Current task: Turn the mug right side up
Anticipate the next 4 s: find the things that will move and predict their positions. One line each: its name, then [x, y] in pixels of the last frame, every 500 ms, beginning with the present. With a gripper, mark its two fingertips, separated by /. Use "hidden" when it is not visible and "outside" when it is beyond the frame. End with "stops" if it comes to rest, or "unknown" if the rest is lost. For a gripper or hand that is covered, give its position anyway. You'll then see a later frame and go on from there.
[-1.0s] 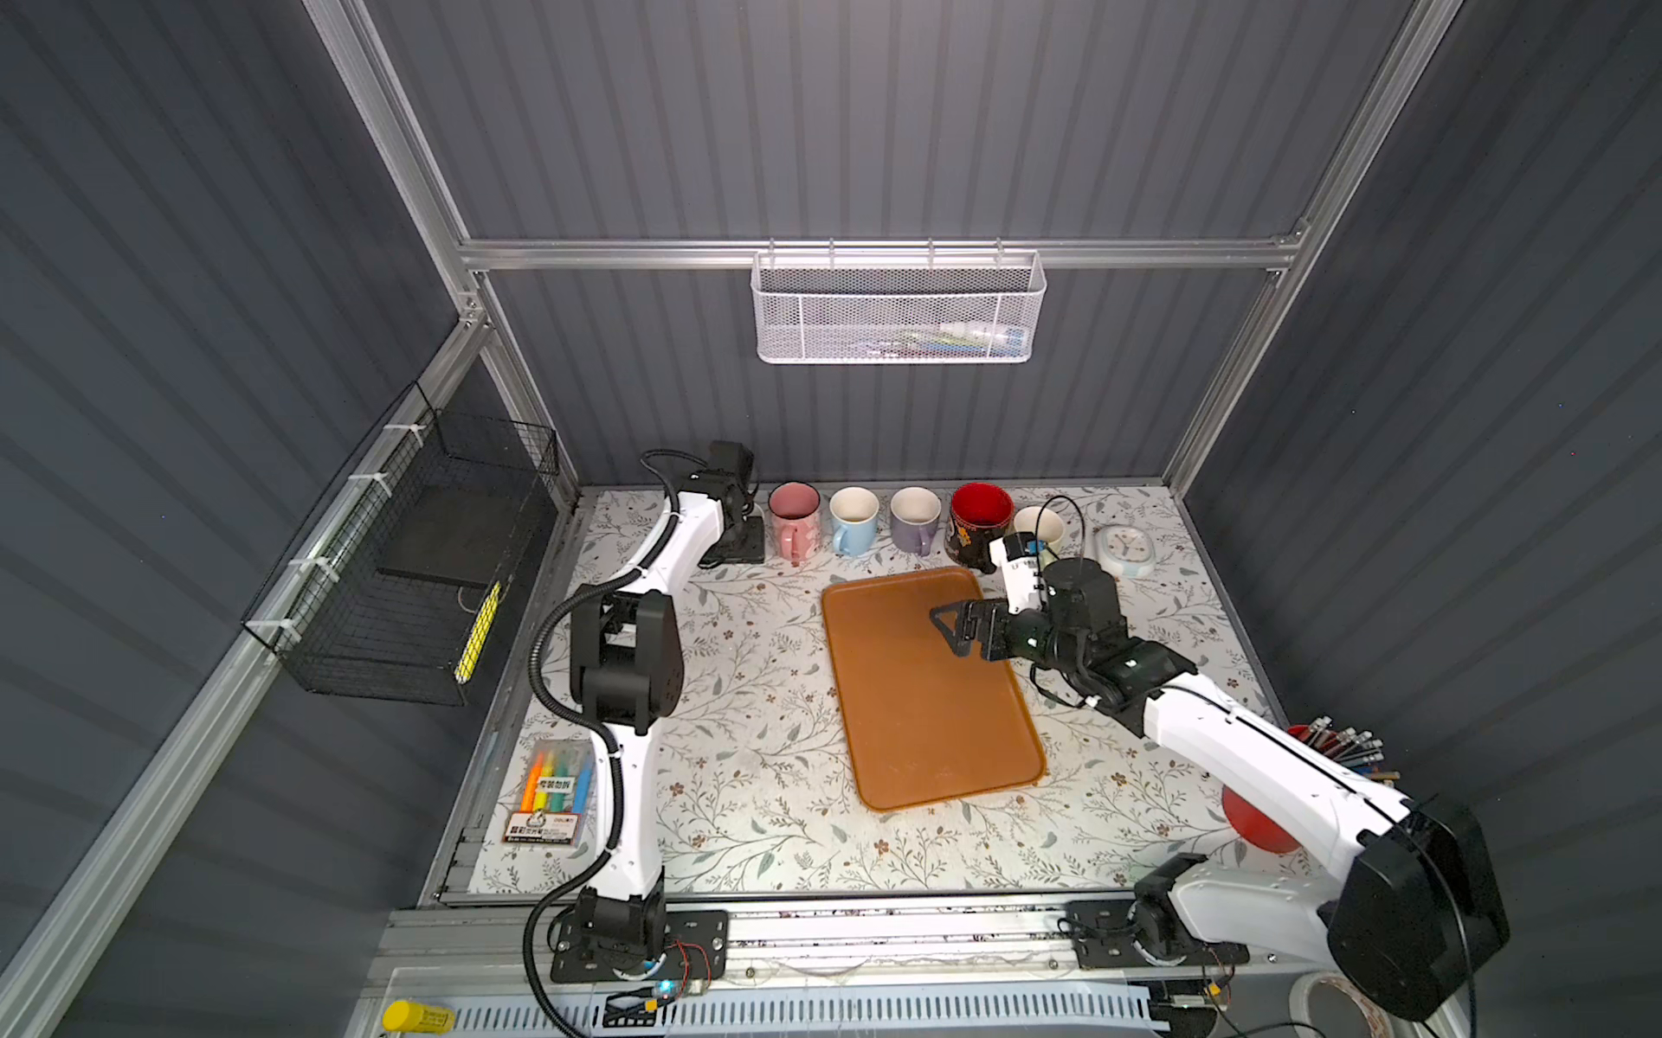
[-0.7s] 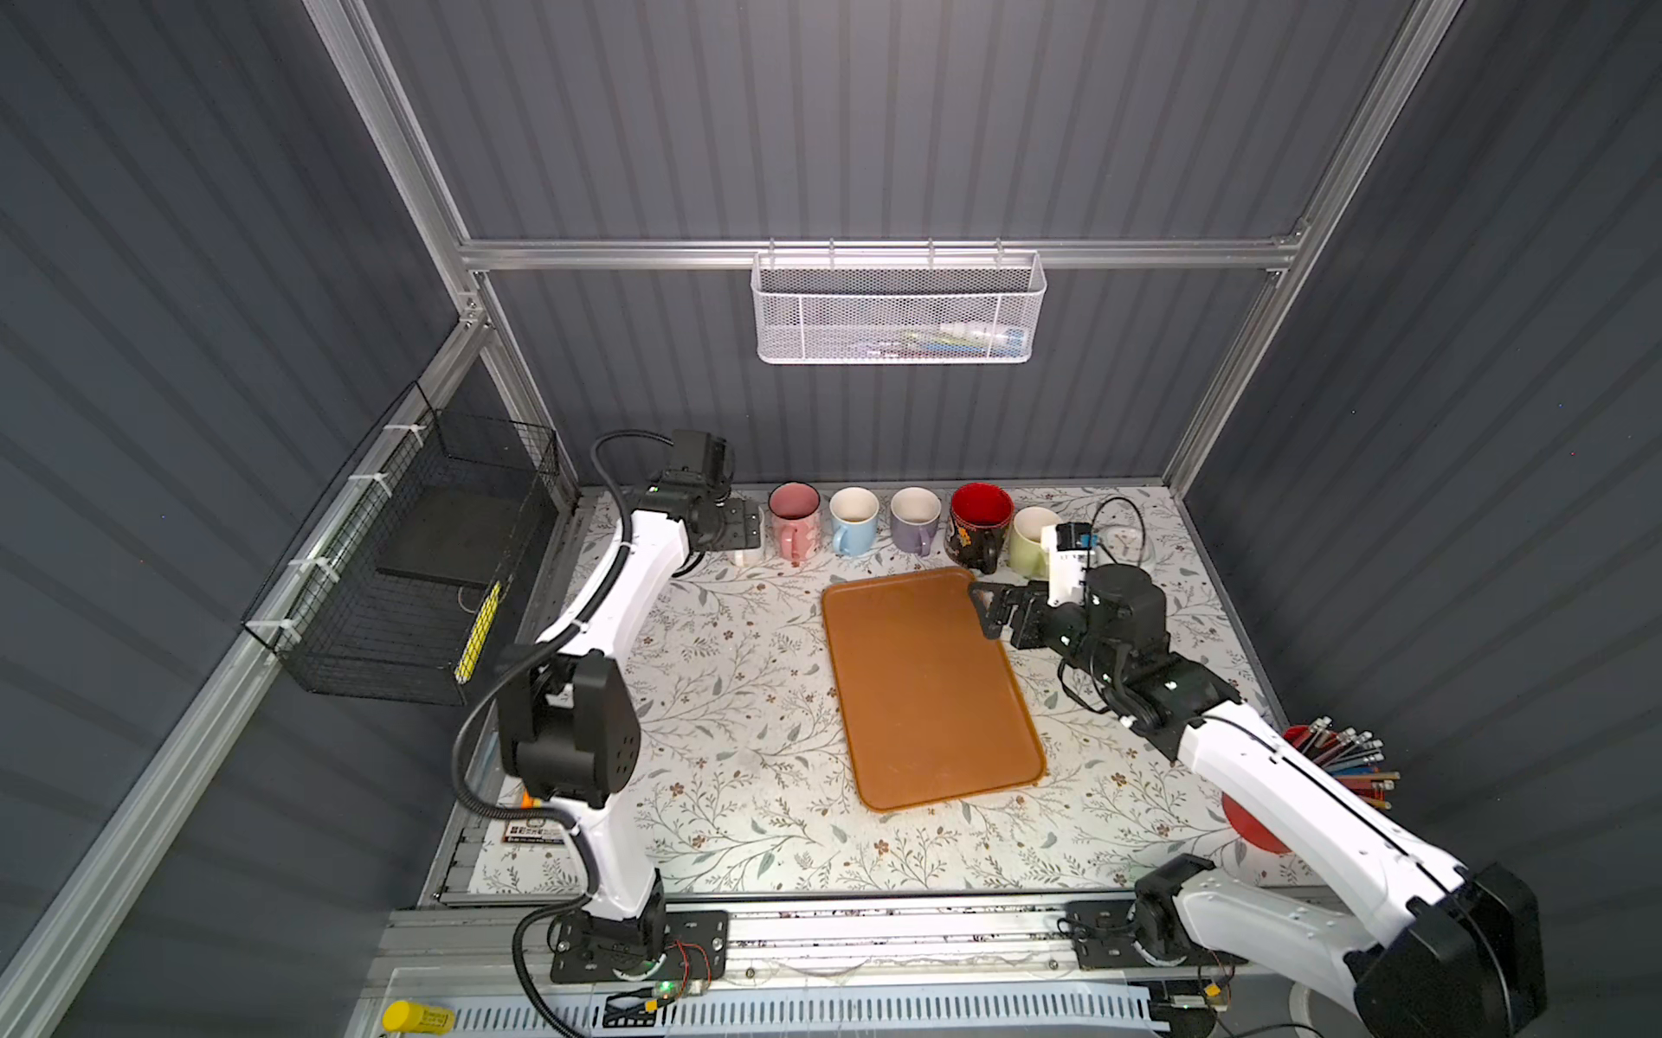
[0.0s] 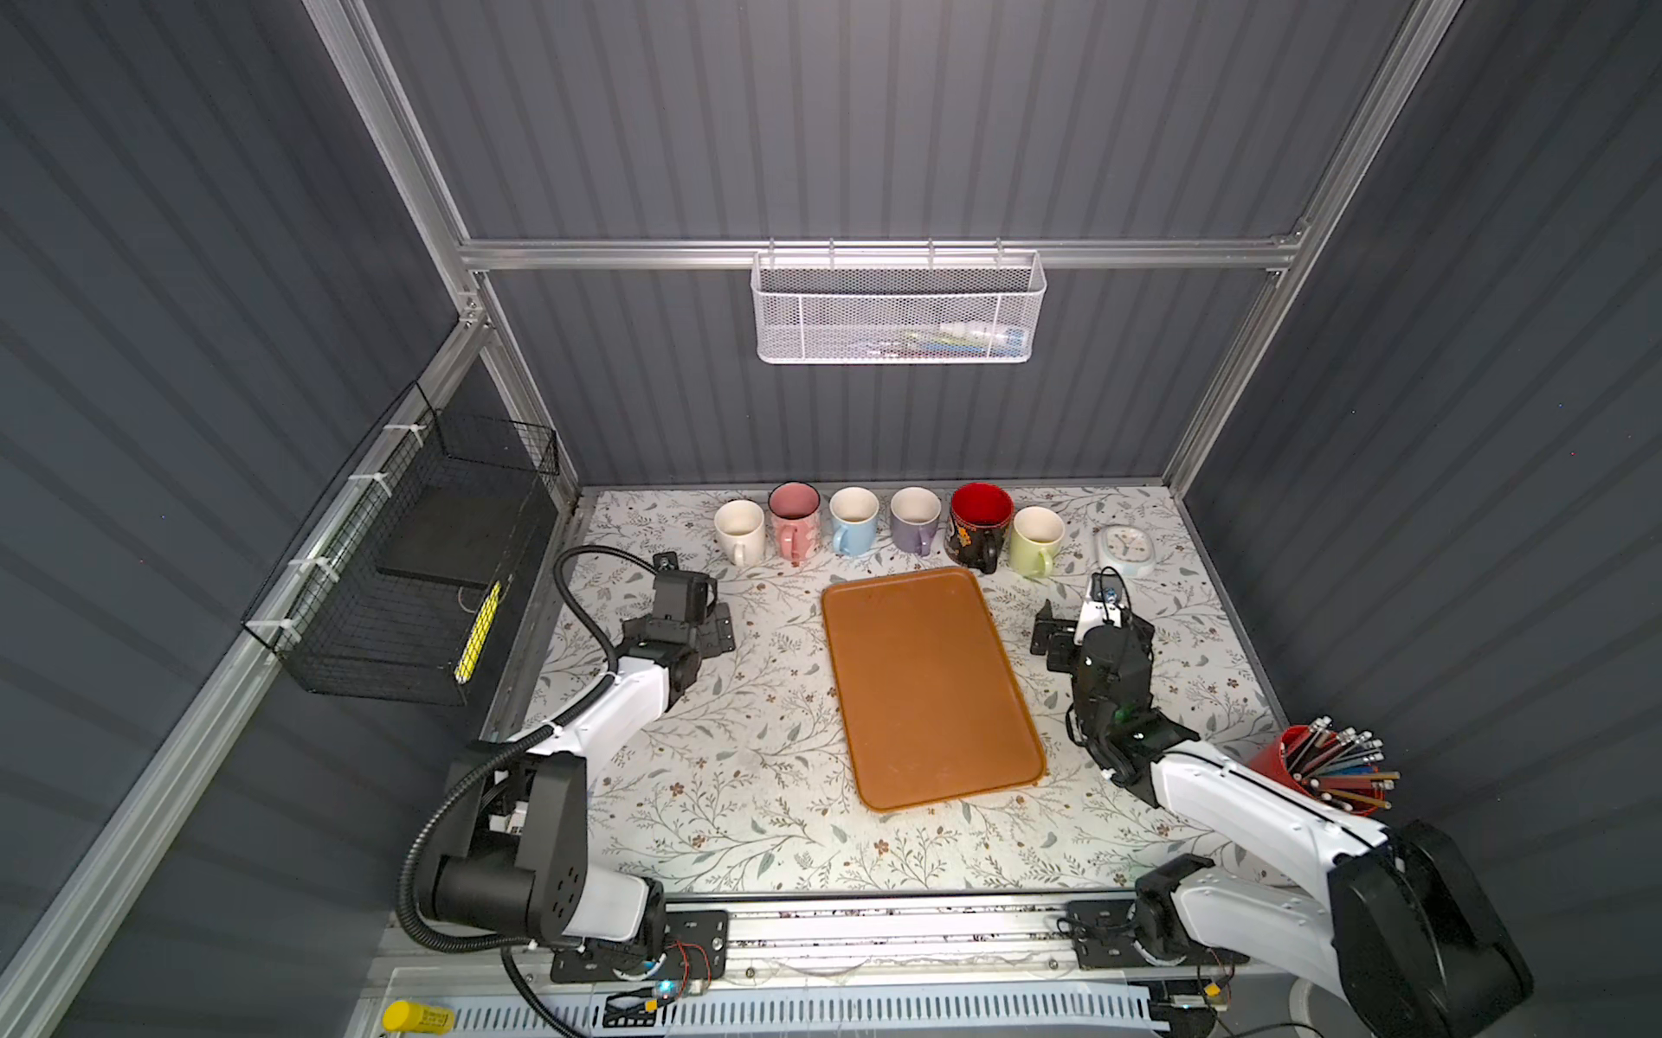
robot's right gripper: [1049, 600]/[1119, 605] [1096, 608]/[1164, 621] [1107, 606]/[1174, 621] [1093, 597]/[1158, 603] [1087, 604]/[1149, 609] stops

